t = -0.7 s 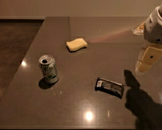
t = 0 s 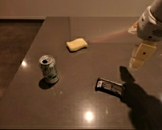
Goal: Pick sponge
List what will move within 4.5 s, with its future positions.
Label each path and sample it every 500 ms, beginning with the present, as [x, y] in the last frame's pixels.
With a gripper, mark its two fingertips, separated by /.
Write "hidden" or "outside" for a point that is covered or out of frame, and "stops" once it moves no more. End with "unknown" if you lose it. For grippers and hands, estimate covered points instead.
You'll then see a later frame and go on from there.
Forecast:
yellow sponge: [77, 45] [77, 45] [77, 45] [77, 45] [77, 45] [77, 45] [76, 45] [74, 43] [72, 38] [72, 33]
robot gripper: [132, 69]/[129, 31] [119, 65]/[117, 31] [106, 60]/[104, 32] [95, 56]/[94, 33] [88, 55]/[89, 35] [82, 53]/[83, 36] [78, 51]/[80, 38] [76, 47]/[78, 38] [75, 42]/[76, 34] [74, 38]/[76, 29]

